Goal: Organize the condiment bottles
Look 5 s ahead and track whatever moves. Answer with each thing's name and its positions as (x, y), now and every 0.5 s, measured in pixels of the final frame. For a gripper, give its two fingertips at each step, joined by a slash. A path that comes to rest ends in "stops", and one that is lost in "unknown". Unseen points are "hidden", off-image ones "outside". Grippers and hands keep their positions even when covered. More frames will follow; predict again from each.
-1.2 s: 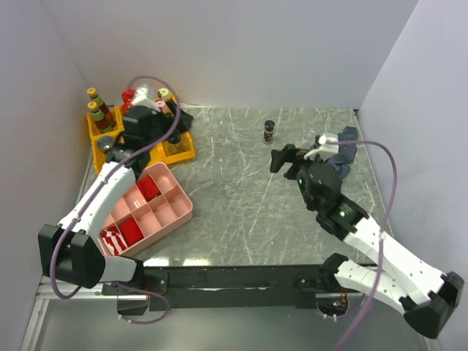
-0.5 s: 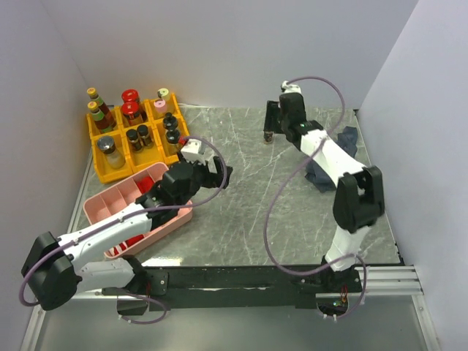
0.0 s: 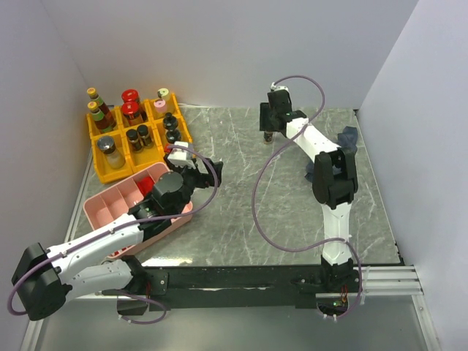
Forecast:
small black-capped spice jar: (269, 132) (269, 132) (269, 132) (236, 169) (226, 190) (225, 192) (225, 192) (225, 192) (225, 192) hidden hidden
robot's left gripper: (196, 159)/(221, 162) (193, 159)/(218, 162) (184, 160)/(210, 160) (176, 161)/(202, 159) (173, 162)/(199, 158) (175, 163)/(201, 160) (175, 167)/(201, 163) (208, 170)/(233, 172) (220, 183)/(237, 187) (221, 185)/(232, 188) (217, 170)/(229, 172)
robot's right gripper: (264, 126)/(280, 126) (264, 127)/(277, 127) (263, 130)/(273, 130) (231, 167)/(242, 164) (220, 188)/(231, 183) (218, 190)/(233, 184) (217, 186)/(241, 178) (265, 176)/(289, 177) (269, 174)/(293, 176) (267, 175)/(290, 177) (264, 177)/(288, 178)

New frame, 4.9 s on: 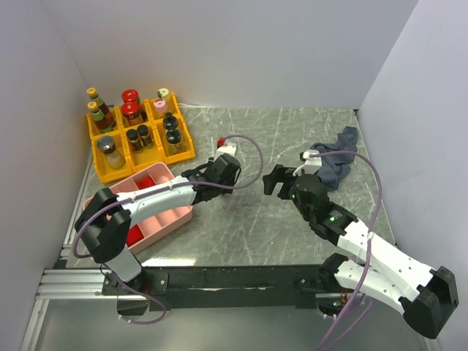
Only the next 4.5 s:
robot's left gripper: (218, 180)/(229, 182) (193, 137)/(206, 136) (132, 121)/(143, 115) (132, 136)/(142, 131) (135, 148)/(144, 143) (134, 148)/(149, 140) (129, 133)/(150, 119) (190, 146)/(211, 148) (207, 165)/(224, 177) (204, 164)/(220, 178)
robot's right gripper: (265, 176)/(288, 178) (266, 175)/(289, 177) (266, 175)/(289, 176) (265, 175)/(288, 176) (265, 176)/(288, 176) (264, 176)/(287, 176) (262, 178)/(285, 177) (260, 167)/(283, 165) (258, 172)/(279, 167) (256, 173)/(278, 167)

